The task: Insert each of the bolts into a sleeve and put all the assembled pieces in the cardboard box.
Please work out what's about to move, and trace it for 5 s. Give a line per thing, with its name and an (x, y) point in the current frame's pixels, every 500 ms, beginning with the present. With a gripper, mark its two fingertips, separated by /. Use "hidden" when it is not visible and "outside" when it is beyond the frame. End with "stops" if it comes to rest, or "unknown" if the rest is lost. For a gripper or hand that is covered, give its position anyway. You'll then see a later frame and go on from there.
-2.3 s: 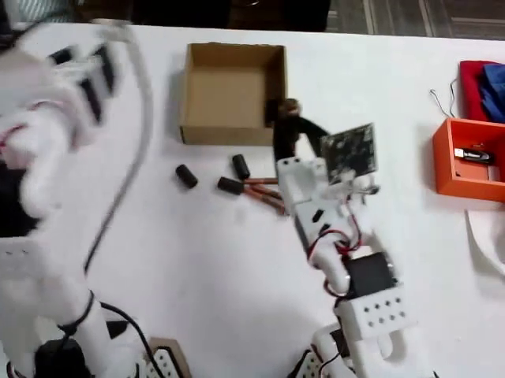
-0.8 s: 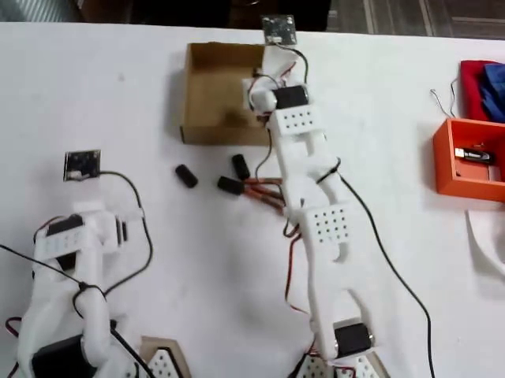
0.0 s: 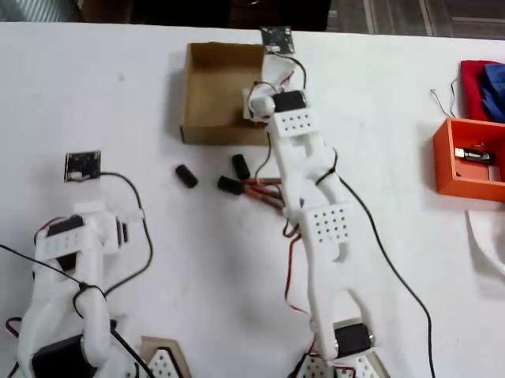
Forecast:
left gripper: (90, 227)/(116, 225) (90, 227)/(116, 225) (90, 227)/(116, 225) (90, 227)/(116, 225) (90, 227)/(116, 225) (90, 227)/(116, 225) (74, 234)/(98, 228) (65, 238)/(88, 228) stops
right gripper: (255, 106)/(267, 106) (252, 109)/(269, 108) (257, 99)/(275, 98) (263, 88)/(282, 87) (261, 93)/(280, 91) (241, 124)/(260, 118) (205, 177)/(222, 166) (181, 182)/(197, 169) (179, 183)/(193, 171) (191, 185)/(201, 177) (218, 204)/(229, 196)

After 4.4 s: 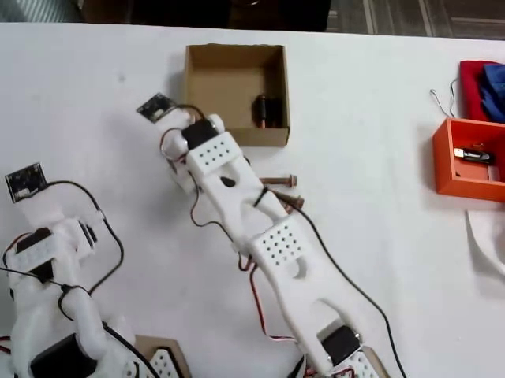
left gripper: (65, 238)/(88, 228) (66, 237)/(89, 228) (67, 237)/(90, 228) (67, 237)/(90, 228) (67, 237)/(90, 228) (67, 237)/(90, 228) (93, 220)/(116, 219) (118, 203)/(143, 211) (193, 198)/(203, 221) (264, 197)/(259, 232) (271, 195)/(267, 224)
right gripper: (185, 181)/(196, 173) (212, 200)/(223, 193) (239, 219)/(251, 212) (241, 244)/(252, 236) (241, 243)/(251, 235) (241, 243)/(251, 235) (294, 196)/(307, 190) (348, 149)/(362, 145) (410, 109)/(424, 110) (466, 78)/(479, 84) (489, 80)/(502, 87)

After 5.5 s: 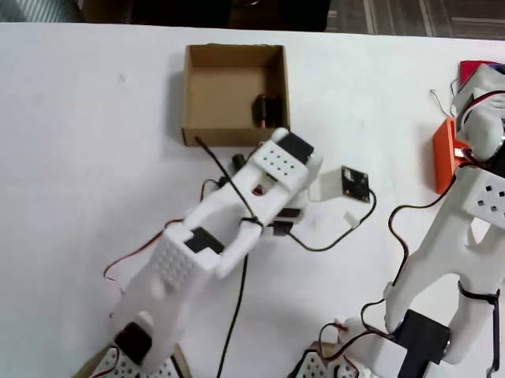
black sleeve: hidden hidden hidden hidden hidden hidden hidden hidden (462, 65) (377, 79) (296, 100)
copper bolt: (267, 201) (267, 201) hidden hidden hidden hidden hidden hidden hidden hidden (123, 88)
left gripper: (280, 204)/(278, 235) (281, 205)/(279, 233) (278, 199)/(276, 222) (276, 192)/(273, 211) (280, 197)/(278, 215) (278, 198)/(276, 213) (282, 198)/(282, 207) (277, 170)/(280, 179) (214, 119)/(221, 125) (148, 96)/(159, 98) (115, 86)/(128, 85)
right gripper: (489, 80)/(502, 87) (489, 80)/(502, 87) (489, 80)/(502, 87) (489, 80)/(502, 87) (489, 80)/(502, 87) (489, 80)/(502, 87) (489, 80)/(502, 87) (484, 78)/(497, 84) (459, 69)/(475, 72) (369, 81)/(386, 82) (288, 101)/(305, 100)

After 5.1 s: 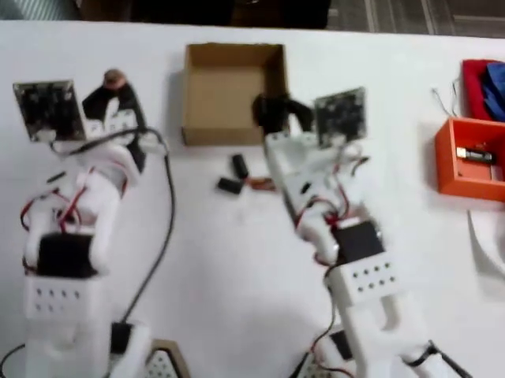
black sleeve: (280, 105) (272, 110) (271, 92) (271, 118) (277, 126) (284, 133) (288, 138) (288, 138) hidden hidden hidden
copper bolt: (123, 88) (162, 77) (221, 50) (223, 52) (243, 70) (263, 89) (278, 96) (286, 92) (290, 103) (288, 120) (287, 131)
left gripper: (109, 83)/(122, 82) (144, 71)/(160, 69) (203, 38)/(222, 38) (204, 37)/(223, 37) (226, 57)/(244, 58) (248, 76)/(265, 78) (266, 85)/(284, 88) (276, 84)/(295, 89) (281, 100)/(297, 104) (279, 121)/(297, 125) (267, 115)/(295, 123)
right gripper: (272, 106)/(289, 103) (264, 112)/(281, 111) (264, 94)/(280, 91) (261, 118)/(279, 116) (268, 126)/(285, 122) (275, 134)/(291, 128) (279, 139)/(296, 132) (279, 139)/(297, 133) (279, 139)/(297, 133) stops

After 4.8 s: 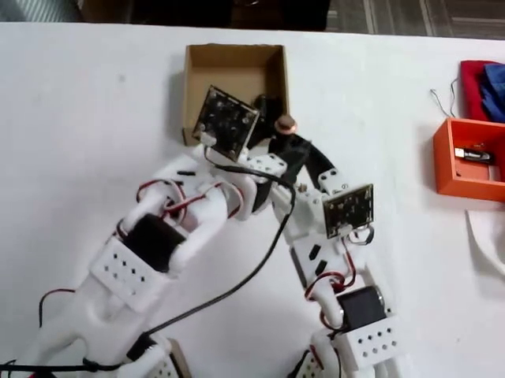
black sleeve: hidden (287, 140) (310, 134) (294, 83) (285, 52) hidden hidden hidden hidden hidden hidden
copper bolt: (286, 128) (288, 137) (310, 128) (294, 80) (274, 56) (253, 69) (245, 83) (245, 93) (245, 100) (244, 106) (244, 106)
left gripper: (277, 132)/(298, 137) (253, 90)/(290, 102) (137, 89)/(150, 114) (103, 181)/(118, 190) (83, 240)/(100, 240) (85, 246)/(103, 246) stops
right gripper: (278, 143)/(295, 137) (279, 142)/(297, 137) (302, 137)/(320, 134) (287, 86)/(302, 84) (269, 61)/(282, 60) (248, 77)/(261, 75) (240, 88)/(253, 86) (240, 96)/(253, 94) (240, 102)/(253, 100) (238, 107)/(251, 105) (238, 107)/(252, 105)

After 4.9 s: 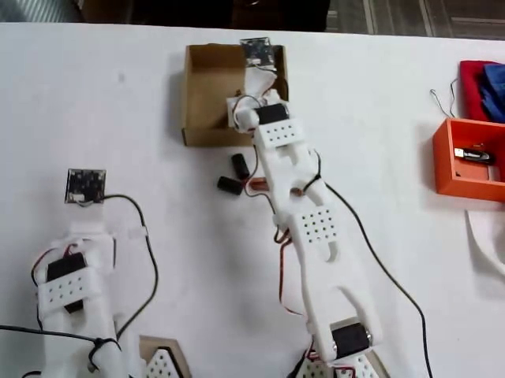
left gripper: (85, 246)/(103, 246) (85, 246)/(103, 246) (85, 246)/(103, 246) (85, 246)/(103, 246) (85, 246)/(103, 246) (87, 246)/(104, 246) (87, 246)/(104, 246) (86, 246)/(103, 246) (65, 253)/(82, 246) (60, 254)/(77, 246) (60, 254)/(77, 246)
right gripper: (238, 107)/(252, 105) (238, 108)/(255, 104) (239, 107)/(258, 103) (245, 101)/(264, 98) (275, 77)/(294, 77) (274, 105)/(292, 97) (240, 173)/(252, 158) (227, 191)/(236, 174) (221, 195)/(230, 177) (222, 194)/(230, 179) (225, 192)/(232, 180)

